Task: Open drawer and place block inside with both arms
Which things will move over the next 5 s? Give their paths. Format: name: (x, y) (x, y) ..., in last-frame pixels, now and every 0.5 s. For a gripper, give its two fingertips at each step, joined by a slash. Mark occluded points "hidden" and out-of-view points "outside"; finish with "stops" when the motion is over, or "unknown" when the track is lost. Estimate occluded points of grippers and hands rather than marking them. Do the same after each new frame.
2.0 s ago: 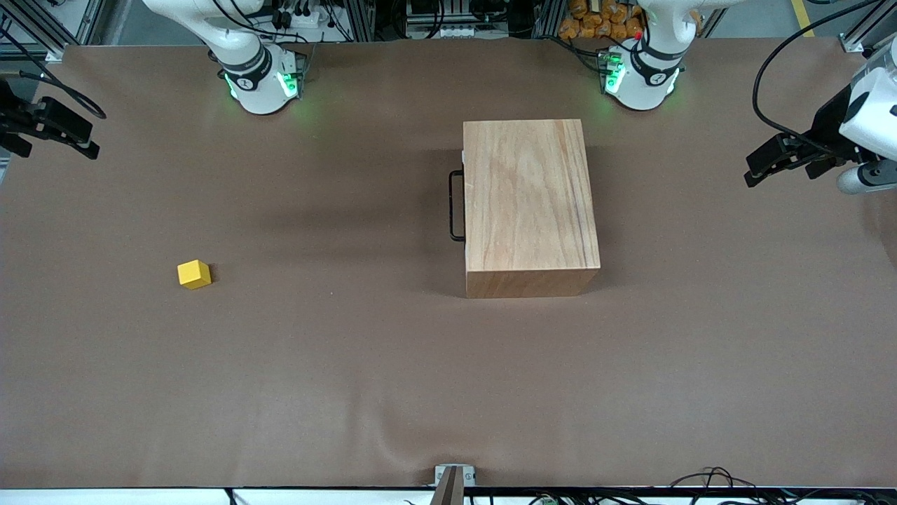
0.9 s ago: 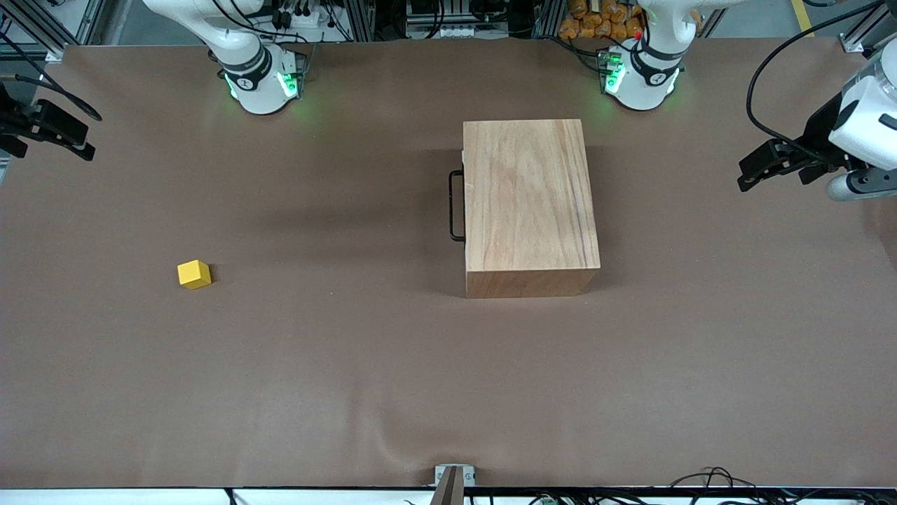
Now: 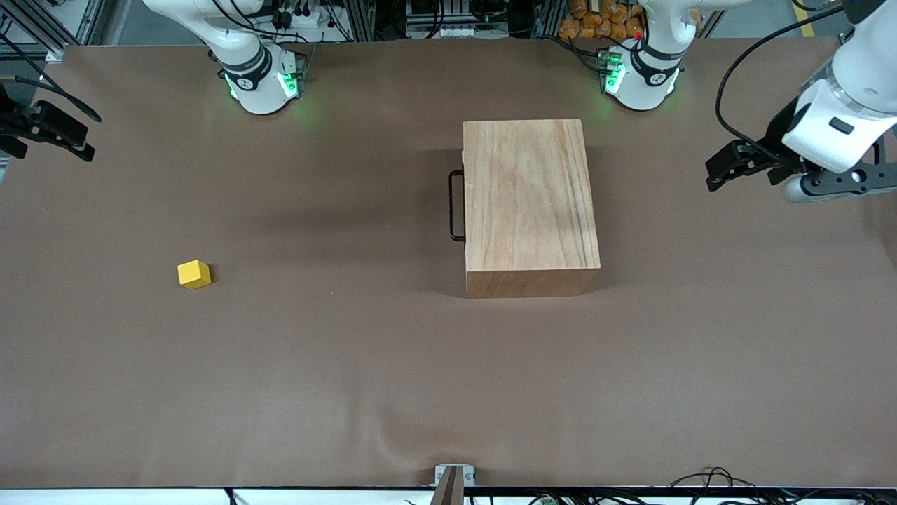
robot's left gripper: (711, 187)/(768, 180) (675, 187)/(733, 182) (558, 197)/(613, 188) (467, 202)/(516, 191) (423, 193)/(467, 182) (408, 182)/(450, 174) (412, 190)/(451, 182) (419, 198)/(456, 190) (421, 202)/(456, 196) (416, 209)/(452, 203) (413, 213)/(449, 208)

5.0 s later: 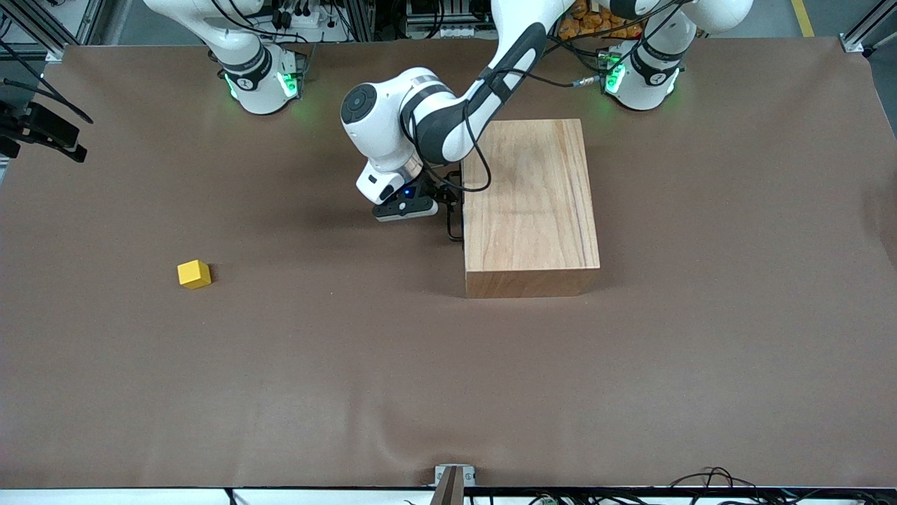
wooden drawer with black handle: (516, 206) (506, 206) (498, 206) (488, 206) (478, 206) (473, 206) (469, 206) (465, 206) (463, 206) (457, 206) (455, 206)
robot's left gripper: (413, 213)/(450, 207) (401, 213)/(438, 210) (392, 212)/(429, 210) (384, 211)/(422, 211) (370, 211)/(409, 212) (364, 209)/(403, 211) (360, 209)/(399, 211) (357, 207)/(396, 210) (356, 208)/(395, 210) (350, 206)/(390, 209) (340, 204)/(380, 208)

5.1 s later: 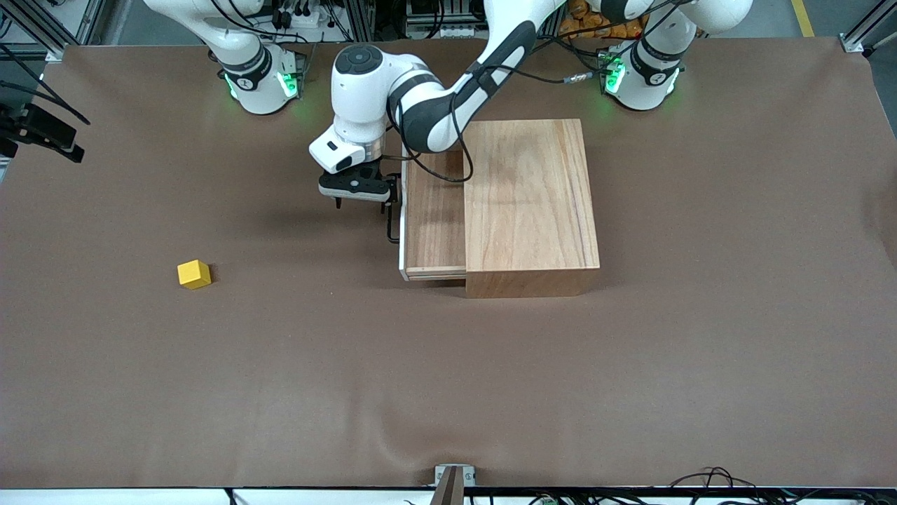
yellow block: (195, 274) (195, 274) (195, 274) (195, 274) (195, 274) (195, 274) (204, 269) (215, 263) (269, 244) (373, 203) (429, 199)
robot's left gripper: (338, 204)/(379, 209) (372, 206)/(423, 203) (513, 232)/(564, 211) (709, 229)/(753, 211) (739, 221)/(790, 207) (780, 187)/(837, 181) (788, 179)/(846, 174) (796, 183)/(854, 178) (788, 171)/(847, 167) (786, 165)/(844, 161) (762, 162)/(821, 159)
robot's right gripper: (17, 152)/(79, 157) (29, 163)/(89, 167) (71, 202)/(125, 206) (127, 258)/(170, 258) (139, 270)/(176, 267) (163, 277)/(198, 270) (171, 278)/(202, 270) (193, 267)/(213, 264) (258, 239)/(280, 245) (369, 192)/(392, 203) (422, 185)/(443, 196)

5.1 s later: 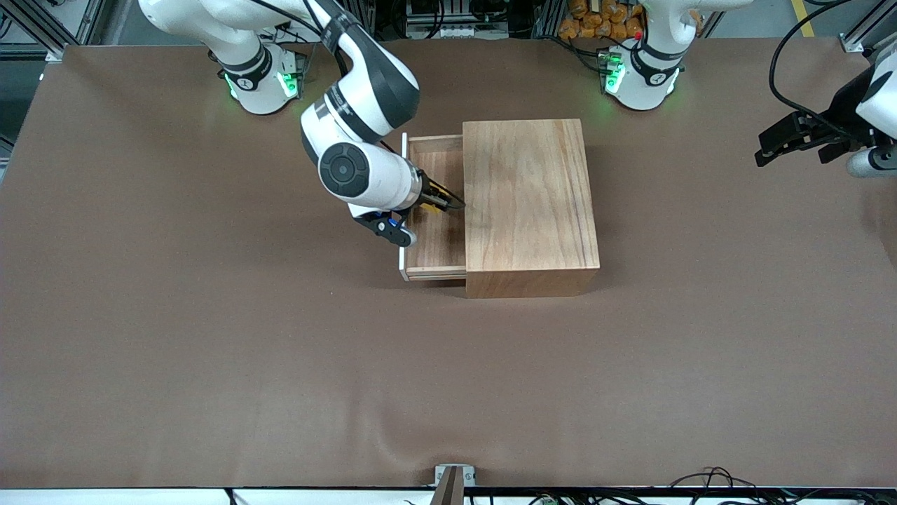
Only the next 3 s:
robot's right gripper: (423, 187)/(445, 198) (429, 193)/(451, 204) (410, 196)/(446, 215) (324, 229)/(362, 251) (179, 256)/(221, 272) (60, 189)/(114, 197) (78, 159)/(132, 166)

